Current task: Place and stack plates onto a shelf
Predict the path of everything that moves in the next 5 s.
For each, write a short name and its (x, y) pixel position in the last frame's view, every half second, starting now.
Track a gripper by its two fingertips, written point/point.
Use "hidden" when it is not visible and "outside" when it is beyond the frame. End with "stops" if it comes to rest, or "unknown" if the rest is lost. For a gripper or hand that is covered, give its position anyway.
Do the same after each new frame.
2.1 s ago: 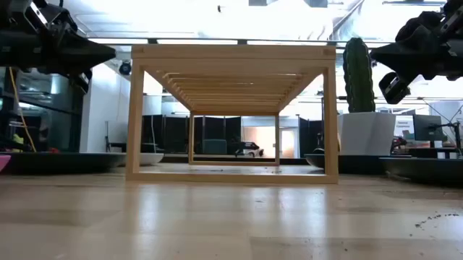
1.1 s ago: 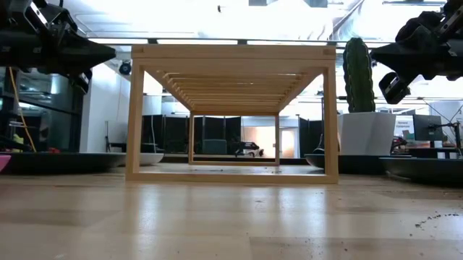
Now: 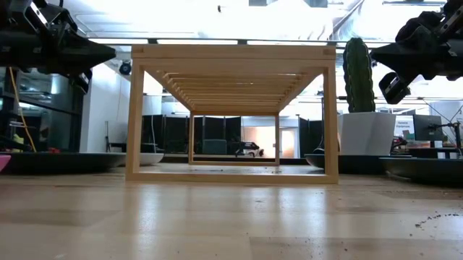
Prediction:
robot's right gripper: (372, 55)/(372, 55) (372, 55)/(372, 55) (372, 55)/(372, 55) (372, 55)/(372, 55) (372, 55)/(372, 55) (366, 18)/(366, 18) (351, 17)/(349, 21) (374, 50)/(374, 57) (452, 69)/(450, 79) outside outside

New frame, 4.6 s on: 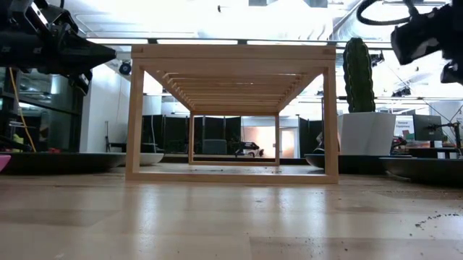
dark plate: (437, 170) (437, 170) (437, 170) (436, 169) (434, 142) (421, 83) (366, 57) (281, 48) hidden hidden hidden
robot's right gripper: outside outside outside outside outside outside (376, 27)/(376, 27) (296, 49)/(296, 49) (264, 61)/(264, 61) (256, 84)/(256, 84) (252, 85)/(252, 85)

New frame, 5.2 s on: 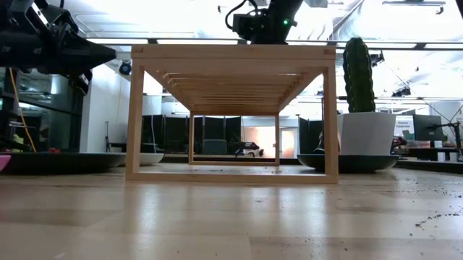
robot's left gripper: (114, 55)/(114, 55) (114, 55)/(114, 55) (114, 55)/(114, 55) (114, 55)/(114, 55) (115, 53)/(115, 53) (117, 43)/(117, 43) (118, 43)/(118, 43) (118, 83)/(120, 81) (105, 129)/(112, 129) (118, 141)/(125, 141) (124, 151)/(131, 152)
robot's right gripper: (252, 85)/(252, 85) (253, 86)/(251, 83) (272, 65)/(267, 60) (342, 24)/(337, 29) (337, 18)/(331, 25) outside outside outside/(318, 1) (316, 2)/(313, 10) stops

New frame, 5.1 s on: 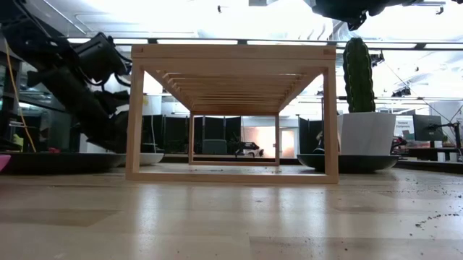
white plate: (127, 159) (124, 159) (111, 158) (110, 150) (111, 130) (124, 89) (154, 42) (182, 8) (208, 24) (223, 35) (222, 37)
robot's left gripper: (124, 152)/(130, 153) (120, 157)/(127, 159) (126, 155)/(127, 155) (136, 146)/(136, 146) (131, 124)/(131, 124) (141, 74)/(141, 74) outside outside (209, 10)/(209, 10) (214, 17)/(213, 16) (220, 0)/outside

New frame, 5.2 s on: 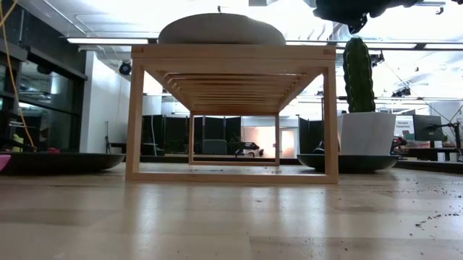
white plate: (222, 38) (222, 38) (222, 38) (222, 38) (222, 38) (226, 39) (232, 40) stops
robot's left gripper: outside (146, 37)/(147, 37) (151, 49)/(151, 49) (142, 24)/(142, 24) (146, 29)/(146, 29) (156, 40)/(156, 40) (168, 48)/(168, 48) (157, 46)/(157, 46) (143, 35)/(143, 35) (141, 40)/(141, 40) (141, 40)/(141, 40)
robot's right gripper: (316, 4)/(313, 13) (316, 2)/(313, 11) (316, 2)/(313, 11) (315, 1)/(312, 9) outside/(312, 7) outside/(312, 7) outside/(312, 7) outside/(312, 8) (315, 0)/(312, 9) (333, 67)/(335, 69) (371, 121)/(377, 122)

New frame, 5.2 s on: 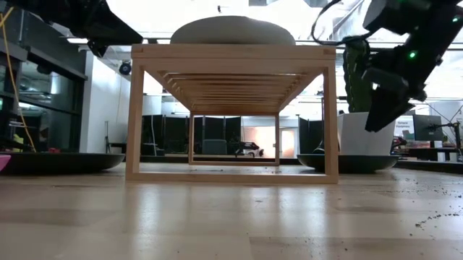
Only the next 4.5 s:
dark plate: (348, 163) (348, 163) (348, 163) (348, 163) (348, 163) (348, 163) (348, 160) (346, 151) (345, 142) (345, 103)
robot's right gripper: (367, 130)/(372, 130) (376, 153)/(378, 151) (373, 152)/(372, 148) (371, 152)/(368, 148) (364, 155)/(361, 151) (366, 165)/(362, 159) (366, 164)/(364, 161) (368, 165)/(367, 164) (347, 131)/(347, 131) (338, 89)/(338, 89)

